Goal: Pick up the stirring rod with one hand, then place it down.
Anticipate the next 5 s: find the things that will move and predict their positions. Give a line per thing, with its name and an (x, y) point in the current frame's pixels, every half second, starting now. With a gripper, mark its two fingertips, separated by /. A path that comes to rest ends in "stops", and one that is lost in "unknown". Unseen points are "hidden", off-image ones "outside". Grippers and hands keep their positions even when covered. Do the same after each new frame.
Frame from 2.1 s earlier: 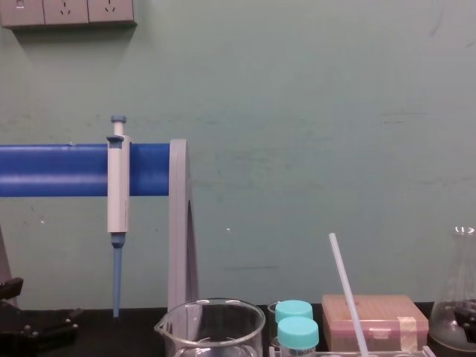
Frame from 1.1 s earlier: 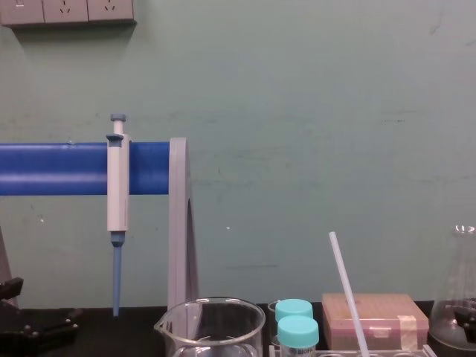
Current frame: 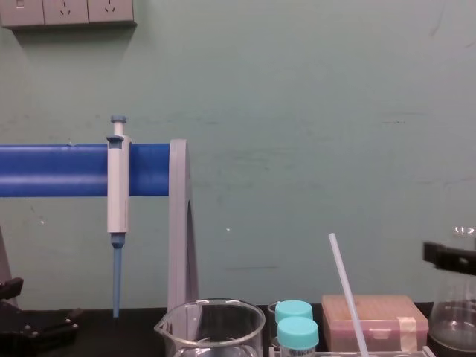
white stirring rod: (358, 332) (358, 332) (358, 332) (359, 331) (360, 331) (361, 329) (359, 318) (352, 284) (367, 217) (383, 158) (386, 157)
right gripper: (425, 251)/(475, 239) (349, 255)/(395, 244) (311, 276)/(354, 267) (317, 275)/(347, 269) (323, 275)/(341, 270) (328, 273)/(335, 270) (327, 262)/(333, 260) (320, 230)/(327, 226) (339, 163)/(346, 159) (359, 105)/(367, 102) (362, 103)/(370, 99)

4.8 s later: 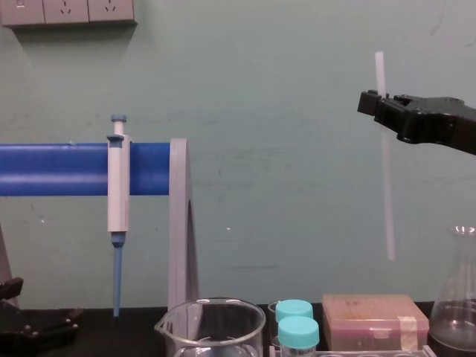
white stirring rod: (385, 156) (388, 158) (388, 160) (387, 161) (387, 164) (385, 167) (383, 171) (373, 205) (366, 240) (363, 265) (361, 287)
right gripper: (361, 103)/(369, 99) (363, 104)/(371, 100) (363, 106)/(371, 102) (361, 108)/(370, 104) (361, 110)/(370, 106) (360, 114)/(368, 110) (357, 117)/(366, 114) (348, 149)/(356, 145) (342, 181)/(350, 178) (340, 205)/(348, 201) (338, 226)/(346, 223)

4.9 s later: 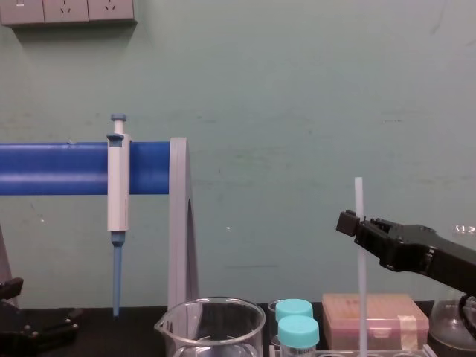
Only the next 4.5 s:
white stirring rod: (361, 283) (358, 302) (366, 310) (368, 315) (359, 320) (355, 329) stops
right gripper: (339, 222)/(347, 219) (334, 242)/(342, 238) (341, 251)/(350, 247) (344, 255)/(352, 251) (334, 256)/(353, 248) (326, 259)/(358, 247) (388, 269)/(423, 256) (438, 279)/(475, 265) (439, 286)/(475, 270) (438, 283)/(475, 268)

